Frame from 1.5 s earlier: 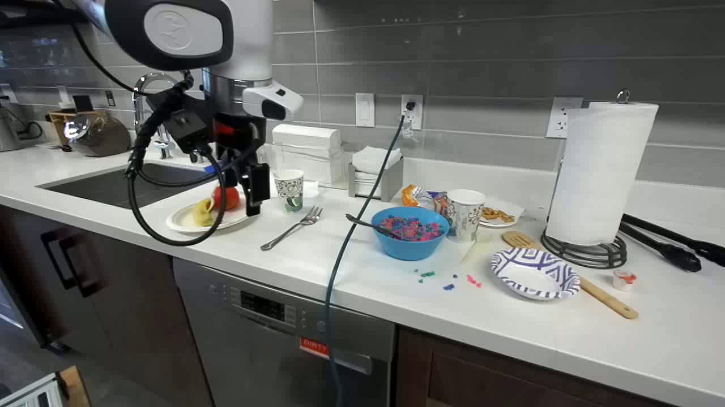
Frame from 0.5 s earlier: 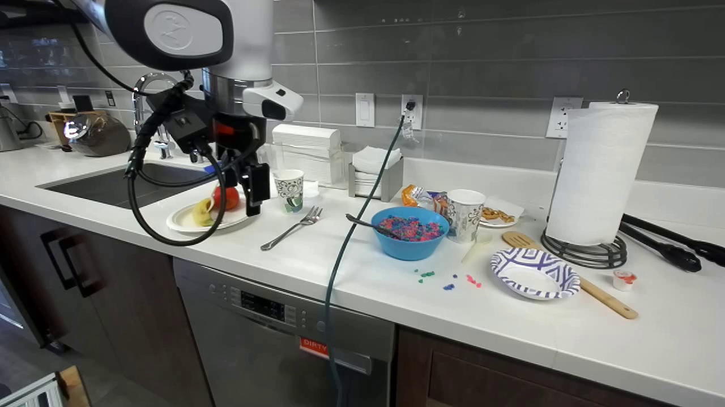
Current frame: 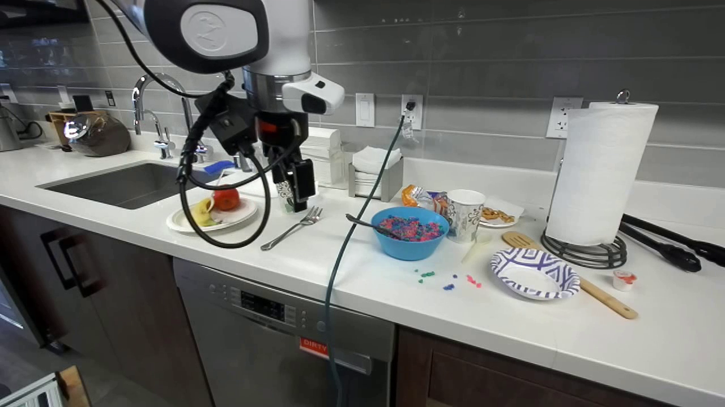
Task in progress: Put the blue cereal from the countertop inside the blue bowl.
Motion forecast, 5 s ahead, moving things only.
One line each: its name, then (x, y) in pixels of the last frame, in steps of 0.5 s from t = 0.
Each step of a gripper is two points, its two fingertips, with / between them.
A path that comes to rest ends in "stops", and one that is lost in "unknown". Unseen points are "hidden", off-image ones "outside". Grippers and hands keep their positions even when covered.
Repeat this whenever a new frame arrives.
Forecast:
gripper: (301, 210)/(280, 185) (362, 227)/(334, 206) (409, 246)/(376, 224) (410, 249)/(372, 229) (421, 265)/(377, 250) (438, 279)/(392, 266) (435, 283)/(407, 276) (432, 284)/(416, 280) (428, 283)/(424, 282) (437, 244)/(437, 244) (444, 232)/(444, 231)

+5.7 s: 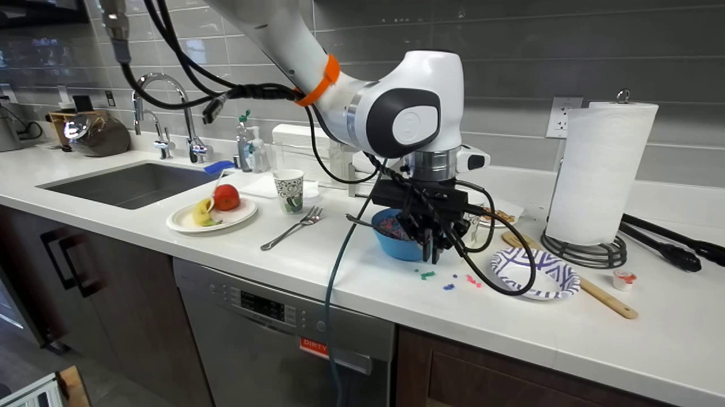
gripper: (435, 262)/(429, 260) (435, 279)/(413, 273) (428, 282)/(414, 278) (429, 280)/(419, 278) (431, 281)/(426, 280) (430, 274)/(426, 273) (444, 251)/(439, 250) (424, 219)/(418, 218) (433, 218)/(404, 214) (462, 233)/(416, 228) (445, 263)/(402, 254)

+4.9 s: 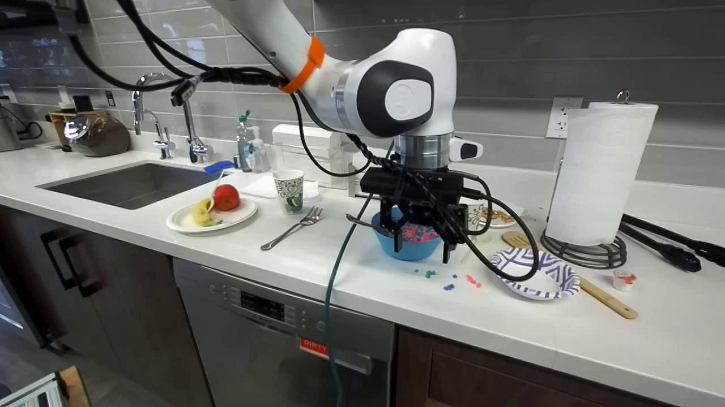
teal cereal piece: (431, 272) (431, 272) (431, 272) (431, 272) (431, 273) (433, 270) (437, 258) (441, 228) (416, 223) (415, 231) (415, 231)
small teal cereal crumb: (428, 276) (428, 276) (428, 276) (428, 276) (430, 276) (433, 274) (437, 260) (441, 230) (417, 224) hidden hidden
gripper: (446, 260)/(401, 251) (434, 272)/(416, 267) (441, 275)/(423, 271) (438, 278)/(426, 275) (436, 279)/(430, 277) (435, 278)/(431, 277) (439, 262)/(435, 261) (447, 223)/(443, 223) (420, 225)/(413, 225) (430, 223)/(400, 219) (441, 210)/(399, 203)

